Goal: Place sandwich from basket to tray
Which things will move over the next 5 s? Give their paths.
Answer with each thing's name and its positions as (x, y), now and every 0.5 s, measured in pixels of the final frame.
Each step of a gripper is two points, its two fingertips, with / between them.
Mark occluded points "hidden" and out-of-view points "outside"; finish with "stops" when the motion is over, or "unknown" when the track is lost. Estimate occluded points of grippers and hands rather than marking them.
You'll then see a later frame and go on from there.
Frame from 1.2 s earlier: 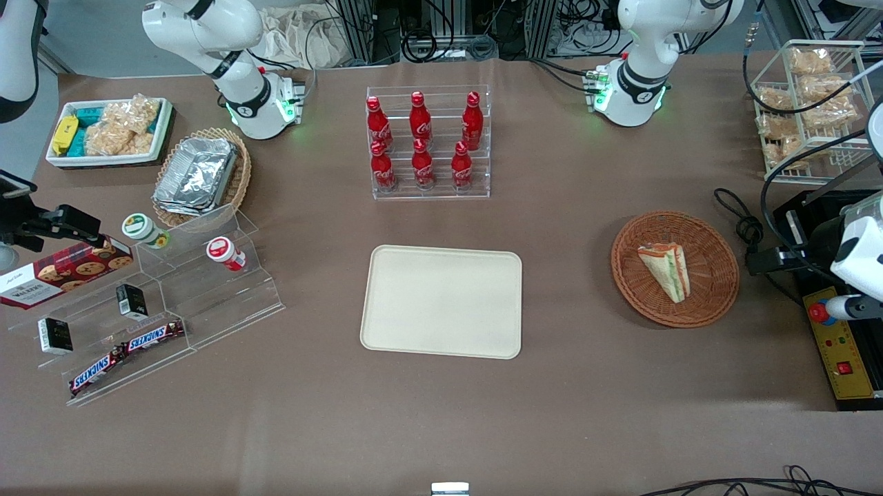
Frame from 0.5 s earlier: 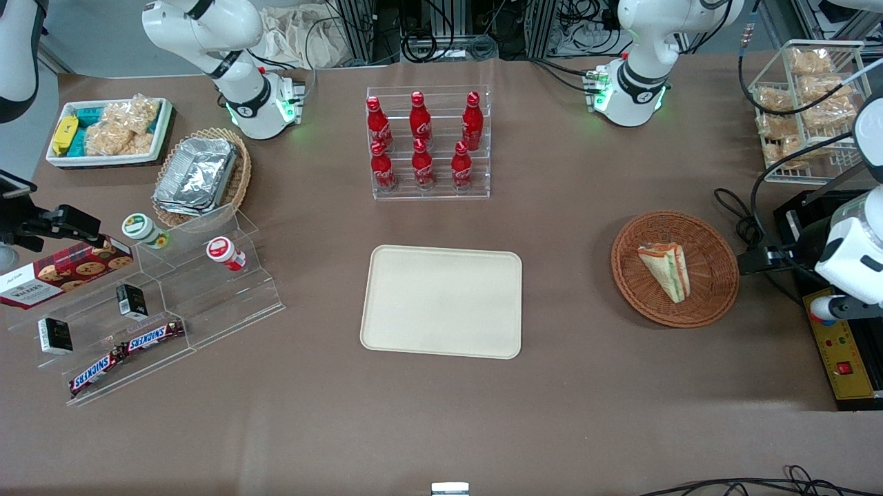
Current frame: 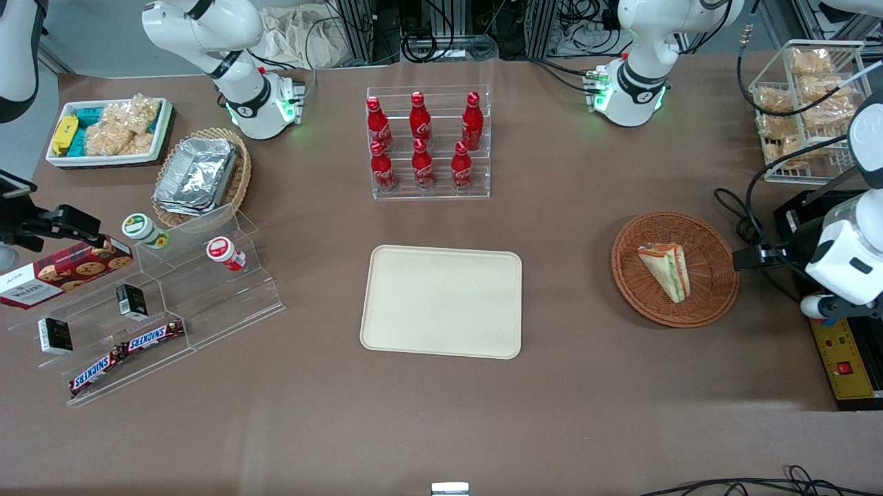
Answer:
wrapped triangular sandwich: (666, 269) (666, 269) (666, 269) (666, 269) (667, 269) (671, 267) (639, 269) (608, 270) (581, 271) hidden hidden
gripper: (737, 273)/(791, 268) (700, 270)/(747, 265) (675, 284)/(714, 273) (661, 280)/(696, 267) (654, 277)/(685, 265) (664, 272)/(678, 267) (692, 267)/(702, 264) (658, 274)/(667, 272) (559, 291)/(567, 291) (520, 293)/(528, 294) (499, 294)/(506, 295)

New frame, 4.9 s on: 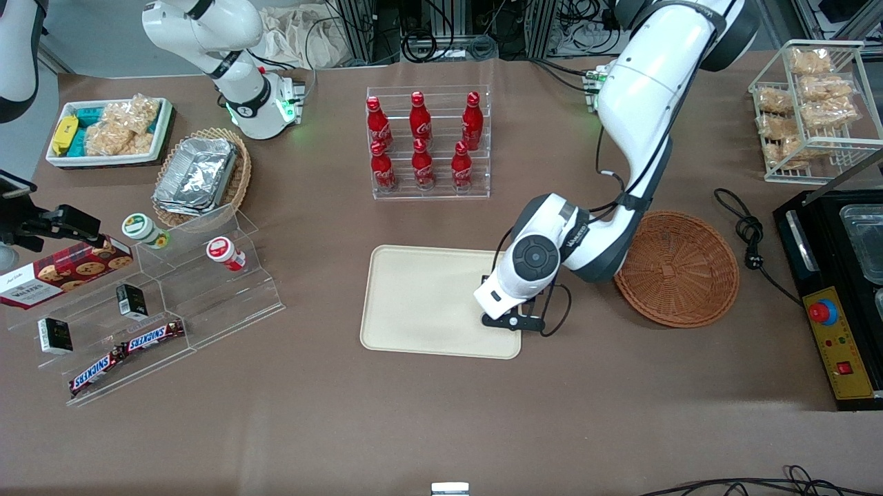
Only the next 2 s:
gripper: (503, 295)/(510, 295) (488, 294)/(502, 295) (479, 296)/(515, 298) (504, 300)/(546, 297) (597, 270)/(646, 267)

